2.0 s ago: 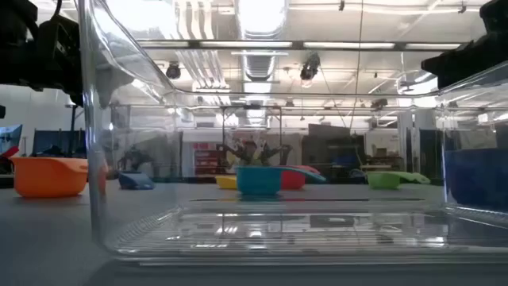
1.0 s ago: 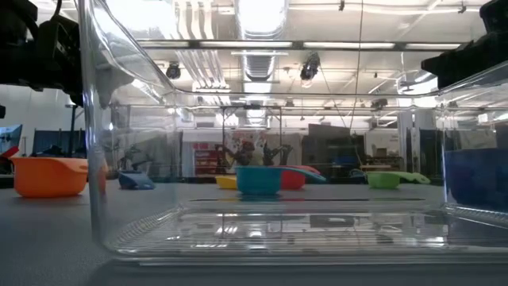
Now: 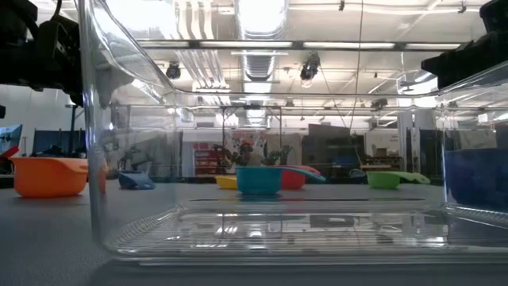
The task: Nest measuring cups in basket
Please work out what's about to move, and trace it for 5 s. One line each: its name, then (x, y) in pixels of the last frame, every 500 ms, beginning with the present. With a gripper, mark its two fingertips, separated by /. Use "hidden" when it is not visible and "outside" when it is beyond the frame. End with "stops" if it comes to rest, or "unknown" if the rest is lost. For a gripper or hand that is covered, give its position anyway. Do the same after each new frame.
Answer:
robot's left gripper: (133, 81)/(133, 81) (133, 81)/(133, 81) (133, 81)/(133, 81) (133, 81)/(133, 81) (133, 81)/(133, 81) (133, 81)/(133, 81) (133, 80)/(133, 80) (134, 76)/(134, 76) (123, 95)/(123, 95) (118, 93)/(118, 93) (93, 113)/(99, 109)

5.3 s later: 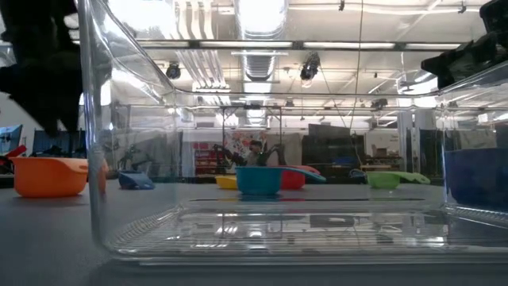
orange measuring cup: (56, 176) (56, 176) (57, 176) (89, 153) (162, 83) (228, 35) (281, 46) (299, 57) (295, 60) stops
robot's left gripper: (53, 137)/(70, 134) (31, 148)/(54, 146) (17, 163)/(44, 165) (59, 170)/(60, 170) (159, 76)/(159, 76) (215, 56)/(215, 56) (276, 51)/(276, 51) (272, 60)/(272, 60) stops
robot's right gripper: (426, 77)/(426, 77) (426, 78)/(426, 78) (426, 78)/(426, 78) (426, 78)/(426, 78) (426, 78)/(426, 78) (424, 56)/(424, 57) (407, 15)/(405, 19) (368, 47)/(368, 59) (325, 65)/(327, 80) (316, 66)/(317, 79) (318, 73)/(318, 73)

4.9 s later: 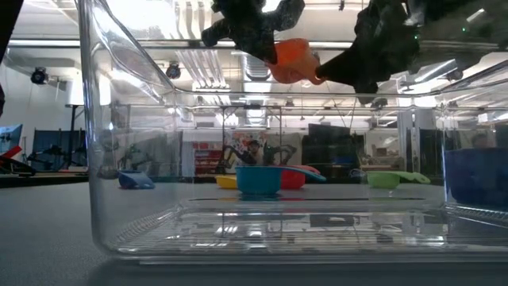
orange measuring cup: (294, 61) (306, 66) (357, 69) (397, 94) (436, 119) (475, 145) (475, 164) (475, 170) stops
robot's left gripper: (272, 60)/(272, 60) (260, 54)/(269, 53) (241, 43)/(256, 39) (232, 40)/(243, 33) (236, 45)/(246, 38) (236, 45)/(246, 38) (236, 45)/(246, 38) (237, 52)/(247, 47) (246, 75)/(256, 70) (249, 84)/(259, 81) (250, 66)/(259, 62)
robot's right gripper: (317, 74)/(317, 74) (331, 71)/(331, 71) (408, 52)/(408, 52) (506, 26)/(506, 26) outside outside outside outside (421, 39)/(419, 52) (366, 55)/(366, 66) (328, 93)/(333, 98)

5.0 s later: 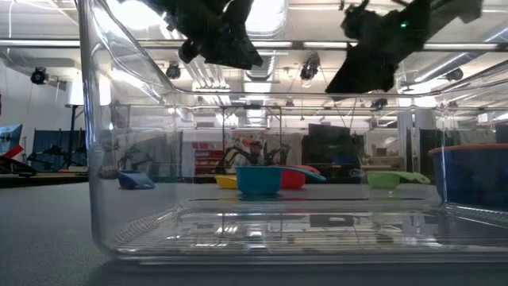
red measuring cup: (294, 176) (294, 176) (294, 176) (294, 176) (294, 176) (291, 175) (290, 166) (297, 149) (362, 92) (443, 90) (470, 123)
robot's left gripper: (250, 66)/(259, 62) (253, 61)/(261, 56) (232, 37)/(239, 29) (208, 48)/(213, 36) (210, 38)/(215, 27) (209, 39)/(214, 28) (209, 39)/(214, 28) (210, 38)/(214, 27) (210, 32)/(213, 19) stops
robot's right gripper: (328, 93)/(333, 98) (306, 126)/(312, 128) (294, 133)/(300, 136) (297, 156)/(304, 156) (297, 166)/(311, 165) (289, 182)/(305, 178) (296, 167)/(303, 166) (314, 139)/(321, 139) (387, 73)/(394, 80) outside outside

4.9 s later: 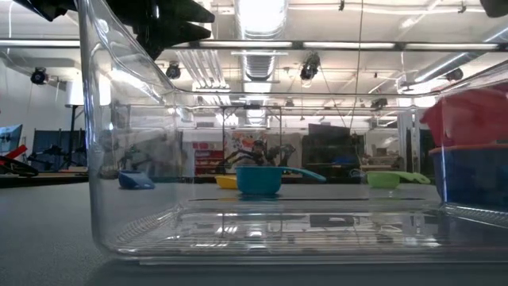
orange measuring cup: (475, 170) (476, 170) (477, 170) (479, 170) (476, 170) (462, 168) (433, 160) (391, 147) (331, 136) (316, 146) (311, 161)
red measuring cup: (470, 121) (473, 134) (476, 148) (479, 161) (476, 164) (462, 163) (433, 155) (391, 142) (331, 132) (316, 143) (311, 158)
large dark blue measuring cup: (474, 178) (475, 178) (477, 178) (478, 178) (475, 178) (460, 176) (430, 168) (389, 153) (329, 141) (314, 150) (309, 166)
robot's right gripper: outside outside outside outside outside outside outside (416, 116)/(424, 119) (343, 119)/(350, 121) (331, 139)/(338, 141) (325, 161)/(333, 162)

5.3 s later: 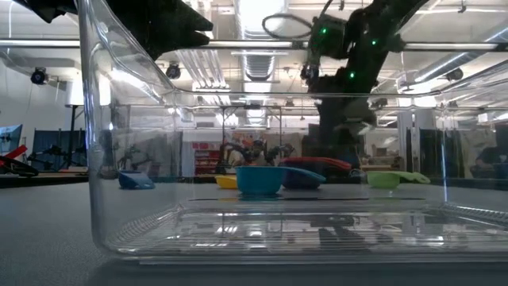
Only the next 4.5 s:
teal measuring cup: (268, 180) (268, 180) (268, 180) (268, 180) (267, 173) (274, 156) (294, 142) (305, 151) (308, 164) (308, 164)
robot's left gripper: (209, 40)/(212, 29) (209, 40)/(212, 29) (209, 39)/(212, 28) (209, 40)/(212, 29) (209, 40)/(212, 29) (209, 39)/(212, 29) (209, 39)/(212, 29) (209, 39)/(212, 28) (209, 38)/(212, 28) (208, 59)/(211, 50)
robot's right gripper: (322, 146)/(334, 149) (301, 104)/(309, 115) (293, 130)/(301, 135) (292, 184)/(299, 180) (291, 178)/(295, 175) (293, 143)/(298, 142) (317, 140)/(324, 139) (318, 147)/(329, 148) (316, 133)/(328, 135) (332, 111)/(342, 116)

